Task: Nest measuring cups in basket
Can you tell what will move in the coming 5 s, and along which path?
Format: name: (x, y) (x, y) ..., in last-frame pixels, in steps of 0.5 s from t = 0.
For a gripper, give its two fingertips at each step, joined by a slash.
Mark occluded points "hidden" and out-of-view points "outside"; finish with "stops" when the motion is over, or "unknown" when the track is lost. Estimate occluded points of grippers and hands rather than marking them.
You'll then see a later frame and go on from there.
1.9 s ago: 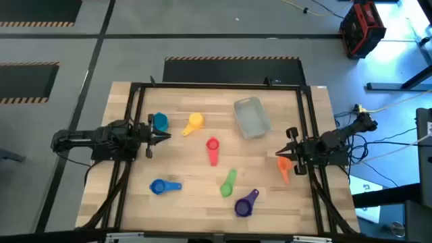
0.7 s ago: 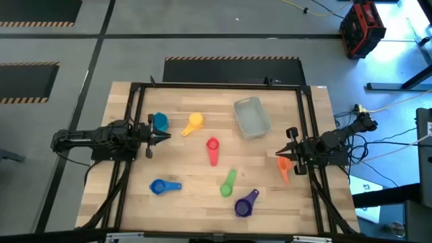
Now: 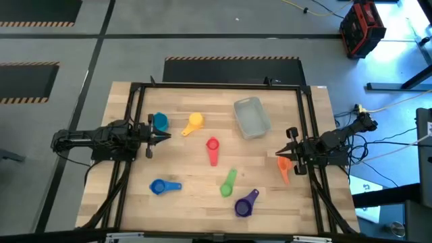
robot's left gripper: (172, 136)/(172, 137) (172, 136)/(172, 137) (172, 131)/(172, 137) (171, 128)/(172, 138) (168, 117)/(171, 125) (164, 103)/(169, 110) (170, 93)/(176, 100) (158, 100)/(165, 106) (151, 107)/(158, 113) (151, 112)/(157, 118) (151, 116)/(157, 121)

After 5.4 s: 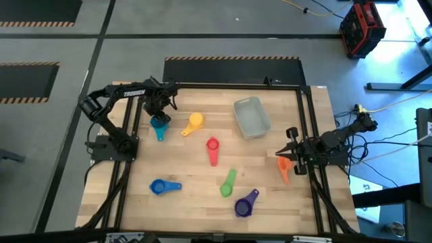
teal measuring cup: (159, 125) (159, 126) (164, 125) (175, 122) (190, 119) (214, 116) (232, 114) (237, 115) stops
robot's left gripper: (152, 117)/(156, 120) (154, 118)/(154, 118) (155, 121)/(155, 121) (167, 115)/(167, 115) (187, 109)/(187, 109) (210, 106)/(210, 106) (232, 105)/(232, 105) stops
robot's right gripper: (276, 154)/(275, 154) (276, 154)/(275, 154) (276, 154)/(276, 153) (277, 153)/(277, 152) (277, 153)/(277, 152) (277, 153)/(276, 152) (277, 153)/(277, 152) (279, 137)/(279, 133) (290, 113)/(293, 107) (285, 111)/(289, 105) (269, 125)/(271, 119)

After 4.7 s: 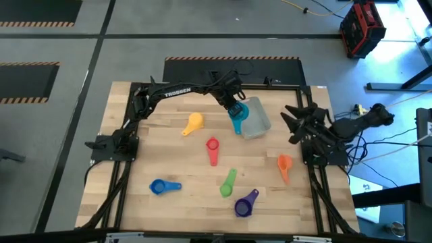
teal measuring cup: (238, 115) (238, 115) (238, 115) (242, 113) (244, 112) (244, 112) (243, 112) (243, 112) (244, 111) (252, 106) (251, 108)
robot's left gripper: (233, 106)/(234, 106) (233, 106)/(234, 106) (234, 106)/(234, 106) (236, 104)/(237, 105) (238, 103)/(238, 104) (238, 104)/(238, 104) (238, 104)/(239, 104) (237, 103)/(239, 105) (224, 97)/(226, 101) (206, 102)/(207, 106) (196, 122)/(197, 125)
robot's right gripper: (280, 113)/(284, 107) (263, 124)/(266, 119) (253, 129)/(256, 125) (246, 129)/(249, 125) (242, 132)/(245, 128) (243, 131)/(244, 129) (243, 130)/(243, 130) (243, 130)/(244, 130) (246, 128)/(246, 128) (256, 122)/(256, 122) (255, 124)/(255, 124)

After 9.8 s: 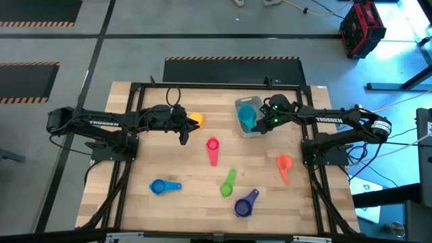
robot's left gripper: (199, 123)/(200, 126) (199, 123)/(200, 126) (199, 123)/(200, 126) (199, 123)/(200, 126) (199, 123)/(200, 126) (199, 123)/(200, 126) (199, 122)/(201, 124) (199, 120)/(201, 124) (199, 103)/(203, 109) (180, 119)/(185, 124) (182, 130)/(186, 135)
robot's right gripper: (251, 130)/(252, 130) (251, 129)/(252, 128) (251, 129)/(252, 129) (251, 129)/(254, 127) (251, 126)/(253, 124) (254, 122)/(254, 119) (254, 135)/(253, 130) (254, 139)/(252, 134) stops

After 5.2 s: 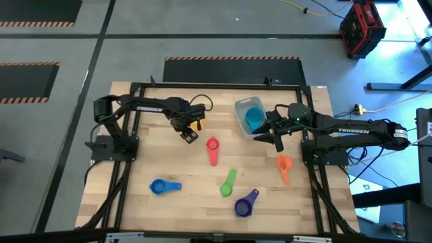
yellow measuring cup: (194, 124) (194, 124) (195, 122) (195, 123) (195, 124) (195, 124) (195, 124) (195, 124) (196, 124) (202, 121) (215, 116)
robot's left gripper: (181, 131)/(186, 136) (181, 129)/(185, 134) (180, 125)/(186, 131) (181, 127)/(187, 134) (183, 129)/(189, 136) (184, 129)/(189, 136) (184, 129)/(189, 135) (185, 130)/(189, 135) (185, 130)/(188, 134) (190, 130)/(193, 133) (205, 126)/(208, 130)

